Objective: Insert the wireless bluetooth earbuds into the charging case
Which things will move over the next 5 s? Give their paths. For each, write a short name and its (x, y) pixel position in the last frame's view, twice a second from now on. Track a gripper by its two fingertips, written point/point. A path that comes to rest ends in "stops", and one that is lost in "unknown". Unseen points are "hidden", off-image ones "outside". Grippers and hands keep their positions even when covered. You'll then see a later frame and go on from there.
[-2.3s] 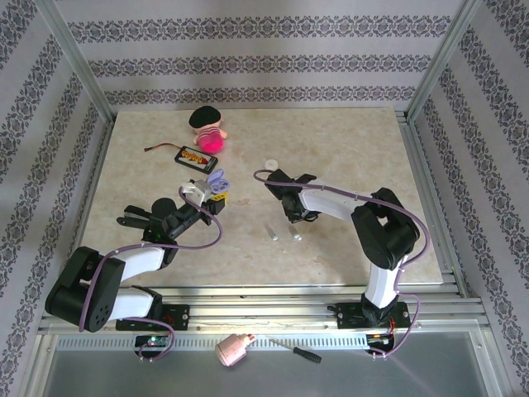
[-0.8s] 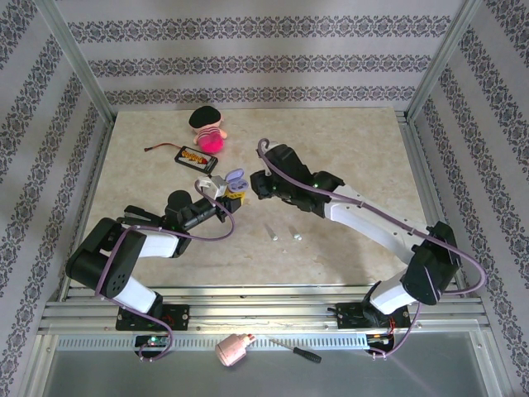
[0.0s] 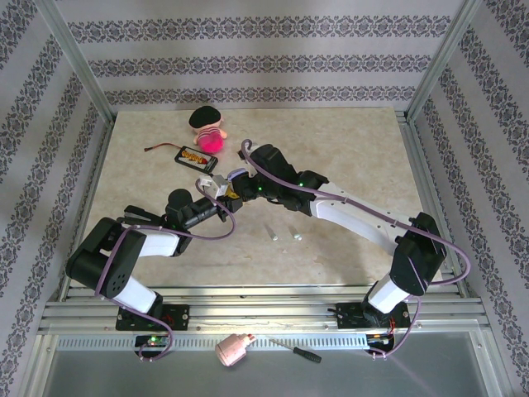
robot's right gripper: (235, 183)/(239, 181) (235, 186)/(239, 185) (232, 187)/(242, 185) (256, 182)/(273, 179) (329, 188)/(342, 196) (341, 193)/(348, 200) (337, 195)/(343, 201) (335, 194)/(340, 199) (334, 194)/(338, 197) (332, 194)/(335, 197) (328, 192)/(332, 196)

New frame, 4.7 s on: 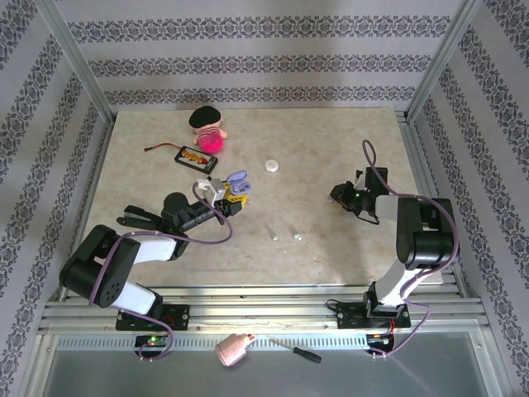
purple charging case: (239, 183) (233, 181) (227, 178) (222, 176) (222, 176) (222, 176) (222, 178) (230, 178) (235, 179) stops
purple earbud: (236, 189) (231, 187) (225, 185) (220, 183) (220, 183) (220, 183) (221, 185) (227, 184) (232, 185) stops
purple earbud: (331, 198) hidden hidden hidden hidden hidden hidden hidden (246, 181) (242, 183) (241, 184)
robot's left gripper: (240, 186)/(245, 194) (240, 186)/(245, 193) (225, 180)/(231, 186) (222, 180)/(229, 186) (222, 180)/(229, 186) (222, 180)/(229, 186) (222, 181)/(228, 186) (232, 183)/(237, 190) (238, 184)/(241, 191) stops
robot's right gripper: (331, 194)/(334, 197) (326, 193)/(331, 197) (317, 192)/(324, 192) (316, 195)/(322, 194) (319, 199)/(325, 198) (318, 200)/(324, 198) (319, 199)/(323, 198) (292, 174)/(296, 174) (253, 179)/(256, 179) (244, 183)/(246, 182) (243, 184)/(246, 183)

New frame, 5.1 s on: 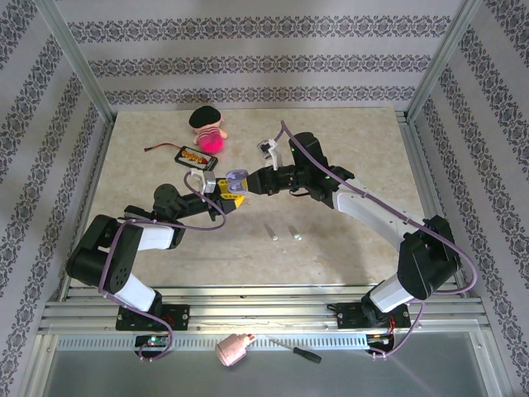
purple charging case: (237, 181) (237, 180) (236, 182) (236, 181) (236, 180) (235, 180) (235, 180) (234, 180) (233, 179) (232, 179) (261, 176)
robot's left gripper: (240, 186)/(242, 194) (240, 185)/(242, 193) (239, 184)/(242, 193) (238, 183)/(241, 191) (237, 181)/(241, 190) (237, 182)/(241, 190) (236, 183)/(240, 191) (234, 180)/(239, 188) (233, 177)/(238, 184) (230, 171)/(240, 187) (226, 170)/(242, 195)
robot's right gripper: (243, 184)/(247, 182) (245, 184)/(252, 180) (243, 167)/(260, 165) (238, 168)/(258, 168) (240, 171)/(260, 171) (234, 159)/(255, 159) (237, 171)/(257, 171) (238, 173)/(251, 181) (234, 172)/(236, 177) (235, 173)/(236, 176) (268, 167)/(270, 170)

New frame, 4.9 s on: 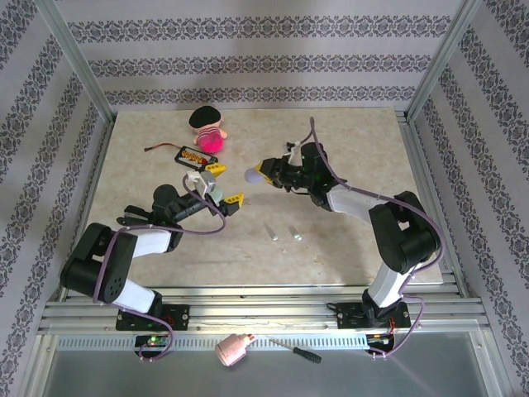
purple charging case: (255, 175) (286, 178) (286, 178) (287, 178) (287, 178) (287, 178) hidden hidden hidden hidden hidden
mint green charging case: (216, 194) hidden hidden hidden hidden hidden hidden hidden (254, 193) (253, 180) (251, 171)
robot's left gripper: (225, 168)/(242, 192) (231, 180)/(247, 205) (213, 167)/(236, 185) (201, 188)/(223, 199) (206, 194)/(220, 202) (209, 197)/(217, 201) (227, 191)/(234, 197) (249, 194)/(253, 202) (249, 194)/(253, 203) (244, 176)/(257, 199) (251, 168)/(259, 186)
robot's right gripper: (257, 168)/(259, 171) (287, 171)/(291, 174) (286, 167)/(303, 175) (275, 166)/(299, 164) (279, 170)/(303, 168) (281, 169)/(305, 168) (280, 173)/(295, 181) (259, 189)/(268, 196) (257, 193)/(259, 195) (262, 177)/(263, 180) (258, 169)/(258, 171)

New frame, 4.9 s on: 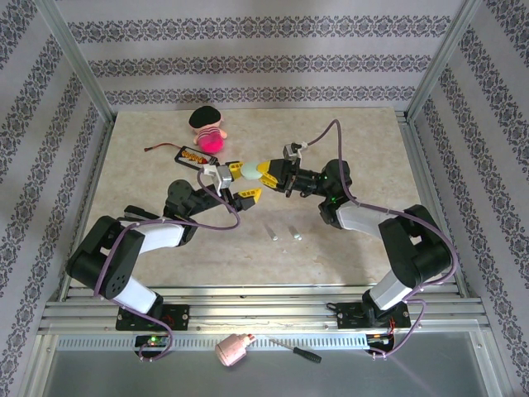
mint green charging case: (251, 170) (251, 172) (251, 174) (250, 175) (250, 175) (251, 175) (253, 177) stops
robot's left gripper: (251, 168)/(260, 188) (251, 168)/(258, 185) (250, 169)/(257, 183) (250, 169)/(257, 186) (250, 170)/(256, 185) (251, 172)/(255, 182) (251, 174)/(255, 183) (251, 178)/(254, 187) (254, 179)/(256, 188) stops
robot's right gripper: (259, 168)/(258, 171) (258, 169)/(258, 172) (258, 172)/(257, 175) (258, 172)/(257, 175) (258, 172)/(257, 176) (258, 172)/(257, 176) (272, 159)/(269, 171) (269, 169)/(279, 167) (259, 195)/(275, 179) (261, 186)/(278, 176) (263, 174)/(280, 167)

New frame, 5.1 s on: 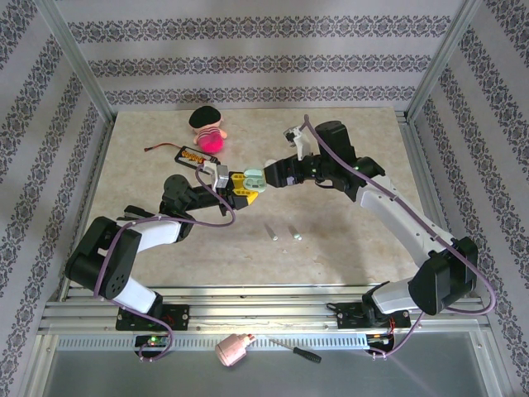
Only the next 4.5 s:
robot's right gripper: (264, 172)/(282, 165) (266, 171)/(284, 164) (273, 181)/(292, 171) (267, 189)/(284, 178) (258, 179)/(266, 173) (258, 178)/(258, 178) (257, 176)/(257, 176) (259, 175)/(259, 175) (258, 174)/(258, 174) (259, 186)/(269, 171)

